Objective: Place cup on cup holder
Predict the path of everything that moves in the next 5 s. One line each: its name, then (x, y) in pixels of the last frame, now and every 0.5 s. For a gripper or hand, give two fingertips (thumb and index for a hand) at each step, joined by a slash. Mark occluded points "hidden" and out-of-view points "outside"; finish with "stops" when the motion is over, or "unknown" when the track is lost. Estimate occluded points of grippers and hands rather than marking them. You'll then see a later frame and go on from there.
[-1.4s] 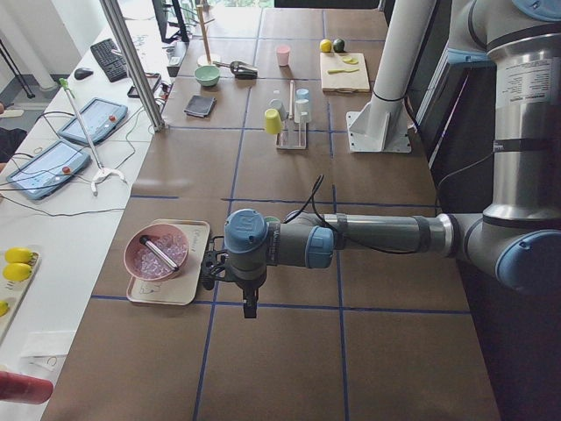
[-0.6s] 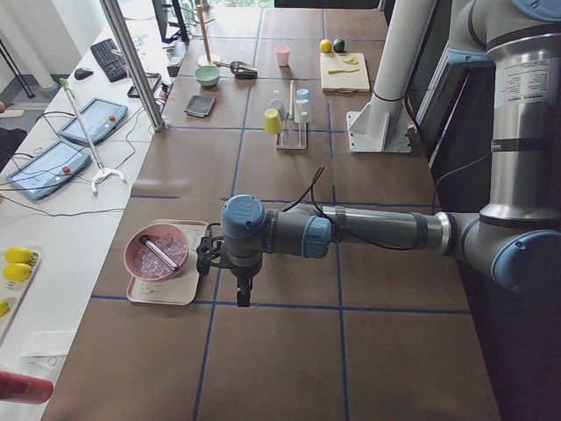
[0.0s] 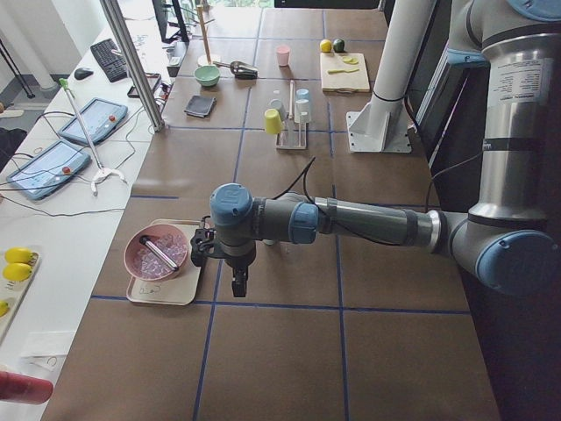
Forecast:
robot's left gripper: (242, 292)/(245, 261) (224, 236)/(230, 210) (234, 203)/(243, 184) (250, 200)/(260, 183) (244, 210)/(257, 193) (239, 221)/(254, 204) (245, 236)/(259, 218) (252, 243)/(264, 225) (258, 244)/(269, 225) (263, 247)/(272, 228) (266, 249)/(275, 230)
robot's right gripper: (285, 6)/outside (284, 10)/(283, 3) (276, 14)/(276, 7) (269, 25)/(270, 19) (266, 30)/(267, 23) (268, 42)/(269, 36) (271, 53)/(271, 46) (274, 58)/(274, 51) (278, 62)/(279, 54) (282, 63)/(282, 56) (285, 64)/(284, 56)

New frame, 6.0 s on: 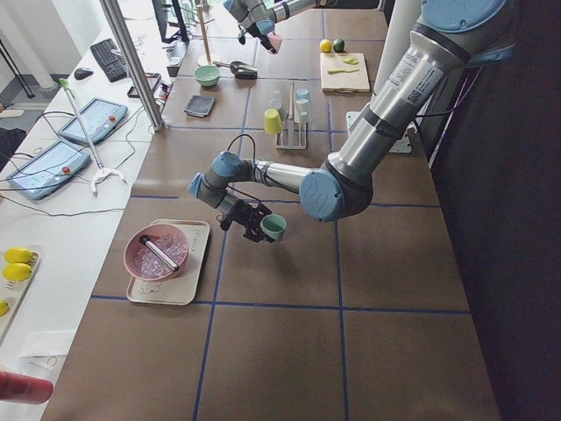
green cup: (273, 227) (260, 205) (249, 184) (237, 163) hidden hidden hidden hidden hidden hidden (304, 89)
pink cup: (273, 43) (265, 37) (258, 33) (252, 32) (245, 29) (239, 25) (239, 26) (242, 29) (246, 32) (251, 41) (255, 53)
robot's left gripper: (275, 241)/(280, 228) (265, 222)/(271, 209) (237, 197)/(248, 185) (228, 172)/(241, 163) (231, 148)/(246, 143) (235, 138)/(251, 133) (237, 118)/(252, 112) (242, 96)/(258, 91) (252, 95)/(269, 92) (264, 91)/(280, 88) (293, 86)/(308, 82)
robot's right gripper: (277, 53)/(277, 48) (266, 45)/(264, 41) (260, 41)/(256, 37) (255, 41)/(249, 38) (249, 37)/(241, 36) (244, 34)/(235, 33) (241, 29)/(230, 27) (241, 25)/(229, 23) (246, 32)/(234, 32) (255, 46)/(242, 45) (259, 58)/(246, 53)

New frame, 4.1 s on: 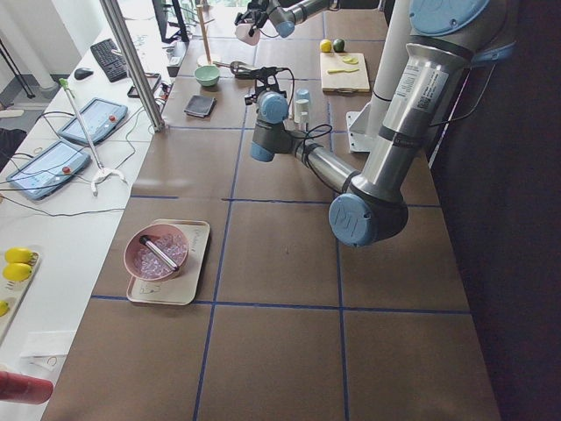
green cup: hidden hidden (304, 89) (305, 91) (307, 93) (306, 95) (305, 96) (303, 99) (302, 102) (302, 109) (303, 116)
pink cup: (247, 33) (252, 45) (257, 56) (263, 69) (269, 82) (272, 85) (274, 88) (275, 92) stops
robot's left gripper: (255, 96)/(271, 93) (271, 87)/(287, 84) (296, 88)/(312, 83) (299, 90)/(314, 86) (299, 92)/(314, 88) (298, 94)/(313, 90) (298, 93)/(312, 89) (297, 98)/(311, 94) (295, 102)/(310, 98) (292, 105)/(312, 99) (293, 99)/(313, 92)
robot's right gripper: (249, 37)/(237, 37) (256, 50)/(243, 47) (261, 61)/(247, 56) (268, 75)/(254, 70) (274, 88)/(260, 83) (278, 93)/(264, 88) (282, 94)/(269, 89) (285, 94)/(271, 90) (284, 90)/(266, 83) (272, 82)/(254, 75) (254, 74)/(236, 67)

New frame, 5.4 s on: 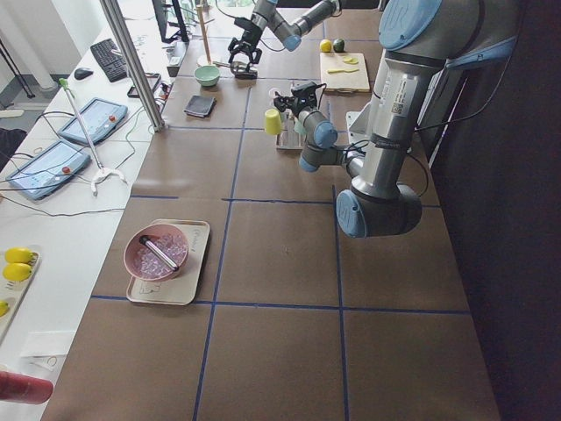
human hand: outside outside outside outside (3, 135)/(11, 143) (8, 138)/(16, 143) (14, 141)/(21, 143) (18, 143)/(25, 143) stops
robot's left gripper: (277, 93)/(297, 87) (244, 95)/(263, 86) (213, 115)/(233, 104) (228, 150)/(244, 135) (249, 189)/(260, 170) (251, 229)/(258, 207) (249, 276)/(251, 249) (247, 293)/(249, 263) (249, 313)/(253, 280) (252, 322)/(258, 289) (252, 322)/(259, 289)
robot's right gripper: (247, 73)/(231, 65) (246, 73)/(233, 65) (248, 72)/(238, 62) (254, 70)/(245, 59) (257, 65)/(250, 55) (259, 43)/(256, 34) (270, 22)/(272, 15) (283, 13)/(285, 6) (286, 7)/(286, 1) (286, 3)/outside (285, 3)/outside

